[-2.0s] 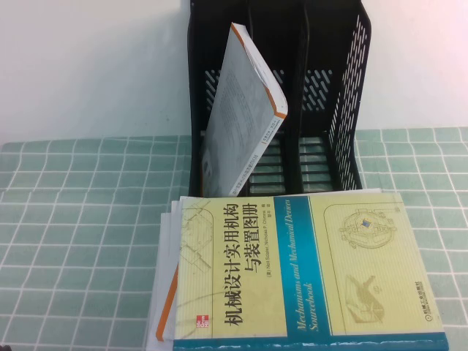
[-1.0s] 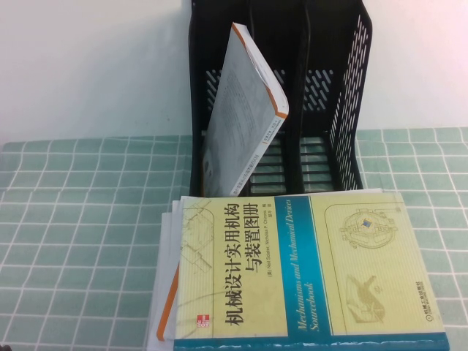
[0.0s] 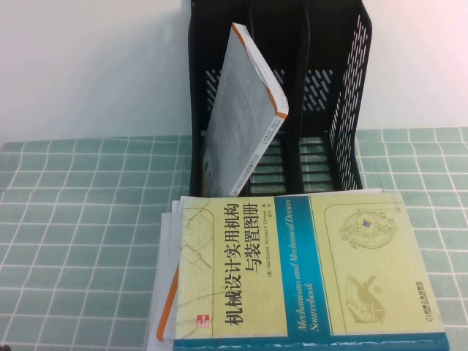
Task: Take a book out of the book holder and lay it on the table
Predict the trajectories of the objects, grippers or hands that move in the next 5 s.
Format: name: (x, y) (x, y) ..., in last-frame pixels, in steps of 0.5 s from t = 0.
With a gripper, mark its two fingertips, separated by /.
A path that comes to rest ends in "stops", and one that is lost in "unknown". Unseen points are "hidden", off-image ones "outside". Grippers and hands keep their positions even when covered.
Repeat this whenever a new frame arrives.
robot's left gripper: outside outside outside outside outside outside outside (34, 95)/(34, 95) (157, 146)/(157, 146) (171, 182)/(171, 182) (172, 186)/(172, 186)
robot's right gripper: outside outside outside outside outside outside outside outside (408, 174)/(408, 174) (291, 157)/(310, 145) (268, 140)/(294, 134)

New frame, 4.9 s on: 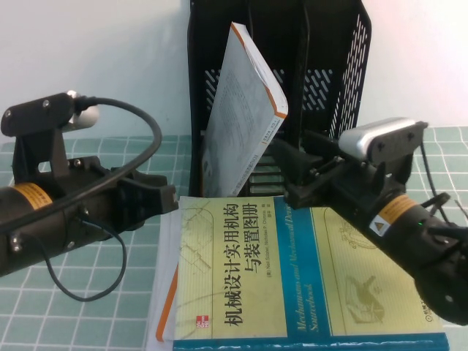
white and orange ROS2 book: (240, 118) (240, 118) (249, 76) (258, 33) (296, 61) (314, 194) (308, 262) (303, 263) (299, 267) (300, 281) (299, 283)
robot's left gripper: (172, 187)/(172, 187) (174, 182)/(174, 182) (183, 206)/(183, 206) (170, 202)/(170, 202) (146, 222)/(146, 222) (154, 271)/(154, 271) (160, 287)/(160, 287) (112, 235)/(112, 235) (89, 228)/(89, 228) (88, 229)/(89, 229) (93, 244)/(93, 244)
robot's right gripper: (277, 145)/(304, 138) (252, 122)/(277, 119) (256, 107)/(263, 106) (255, 5)/(265, 1) outside (254, 199)/(255, 183) (217, 332)/(218, 317) (217, 291)/(220, 277) outside/(219, 318) (211, 339)/(214, 312) outside/(243, 305)

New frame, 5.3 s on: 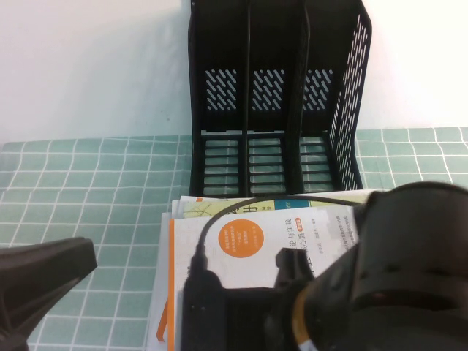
robot's left gripper: (94, 253)/(94, 253) (79, 242)/(79, 242) (14, 205)/(14, 205) (43, 292)/(43, 293) (59, 324)/(59, 324) (41, 342)/(41, 342) outside outside outside stops
robot's right gripper: outside/(258, 345) outside outside outside outside outside outside outside outside outside outside

